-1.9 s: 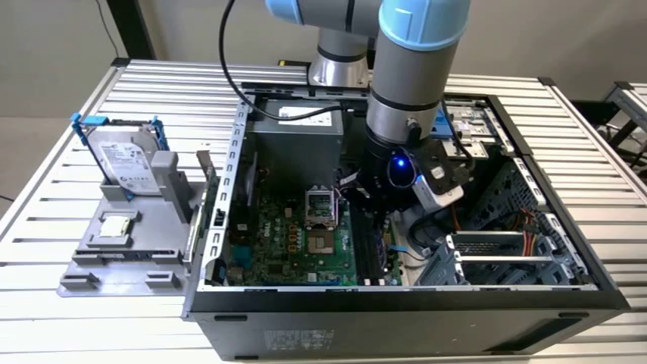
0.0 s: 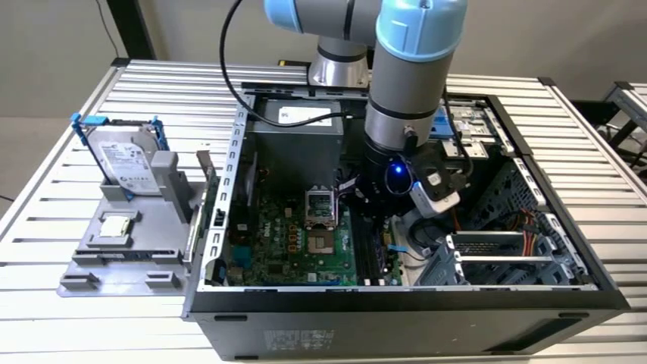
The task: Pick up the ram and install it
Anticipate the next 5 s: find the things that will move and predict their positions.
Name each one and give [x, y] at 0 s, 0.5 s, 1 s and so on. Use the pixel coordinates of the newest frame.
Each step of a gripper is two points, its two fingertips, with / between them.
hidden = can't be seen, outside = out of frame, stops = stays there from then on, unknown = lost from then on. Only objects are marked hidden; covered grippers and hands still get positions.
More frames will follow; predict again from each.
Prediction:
gripper: [375, 229]/[375, 229] [375, 229]/[375, 229] [375, 229]/[375, 229] [375, 229]/[375, 229] [374, 230]/[374, 230] [374, 230]/[374, 230] [403, 224]/[348, 223] [407, 216]/[350, 215] [408, 213]/[351, 212] [378, 218]/[378, 218] [378, 218]/[378, 218]

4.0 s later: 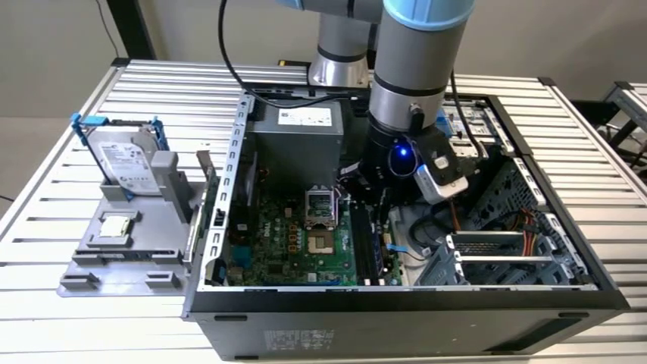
gripper: [408, 213]/[351, 212] [378, 218]/[378, 218] [378, 218]/[378, 218] [378, 218]/[378, 218] [377, 213]/[377, 213] [376, 209]/[376, 209] stops

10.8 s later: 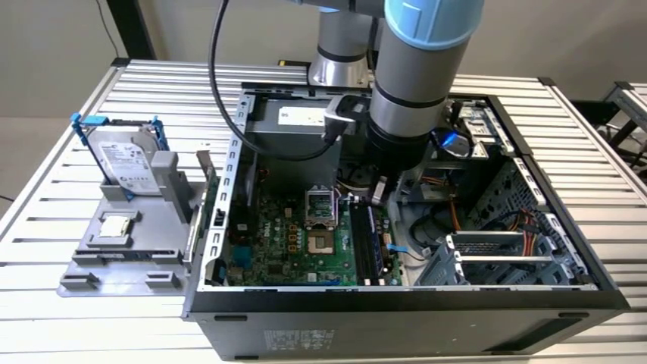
gripper: [378, 205]/[378, 205] [378, 204]/[378, 204] [378, 204]/[378, 204] [377, 204]/[377, 204] [376, 205]/[376, 205] [376, 205]/[376, 205] [376, 205]/[376, 205] [376, 208]/[376, 208] [378, 214]/[378, 214] [379, 220]/[379, 220] [378, 223]/[378, 223]

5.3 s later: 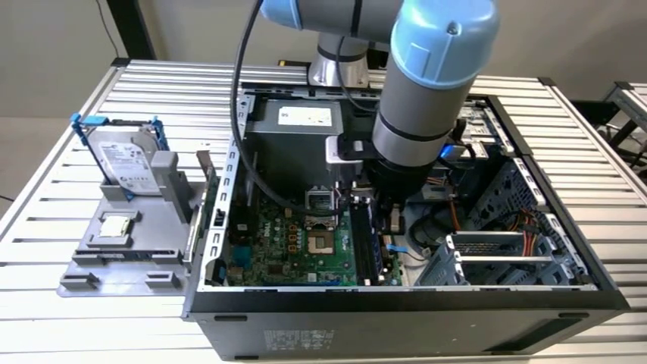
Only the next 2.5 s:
gripper: [377, 225]/[377, 225] [378, 221]/[378, 221] [381, 212]/[381, 212] [385, 203]/[385, 203] [388, 194]/[388, 194] [389, 193]/[389, 193]

